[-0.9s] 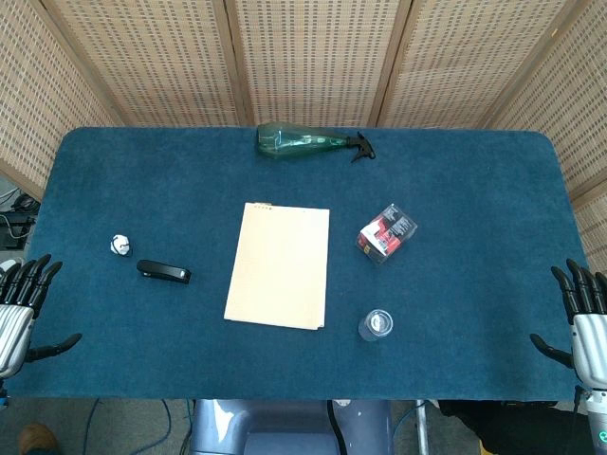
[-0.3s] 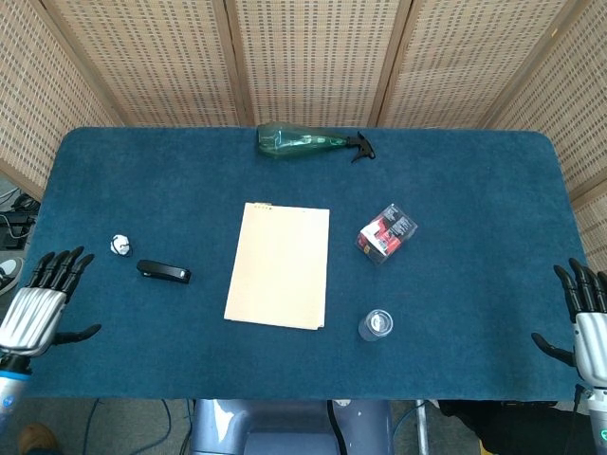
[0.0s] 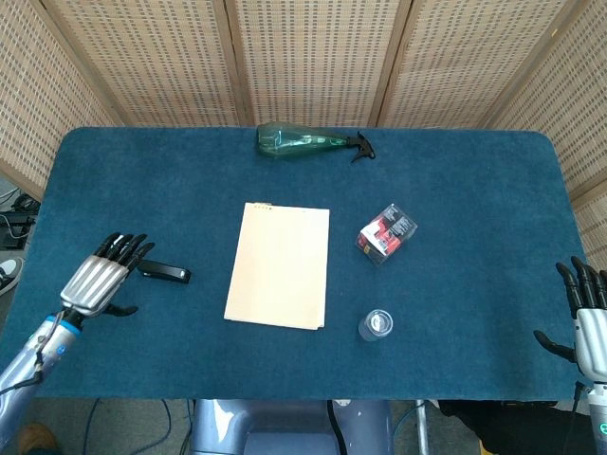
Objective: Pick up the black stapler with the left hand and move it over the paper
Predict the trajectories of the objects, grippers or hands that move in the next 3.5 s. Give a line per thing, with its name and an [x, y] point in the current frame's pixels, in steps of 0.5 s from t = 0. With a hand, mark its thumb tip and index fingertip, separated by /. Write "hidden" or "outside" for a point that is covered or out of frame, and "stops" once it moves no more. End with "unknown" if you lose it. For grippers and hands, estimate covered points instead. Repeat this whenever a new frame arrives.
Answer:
black stapler: [164, 271] [164, 271] [164, 271] [164, 270] [178, 264] [215, 258] [248, 265] [254, 275]
left robot hand: [138, 308]/[154, 244] [160, 288]/[173, 248] [166, 283]/[178, 252] [168, 280]/[176, 255] [179, 275]/[191, 249] [216, 270]/[230, 244] [252, 275]/[266, 251] [258, 290]/[288, 246]
right robot hand: [534, 331]/[557, 264] [537, 330]/[558, 263] [538, 330]/[559, 263] [539, 330]/[560, 263] [540, 329]/[562, 261] [541, 326]/[565, 259] [549, 328]/[575, 262] [553, 330]/[579, 263]

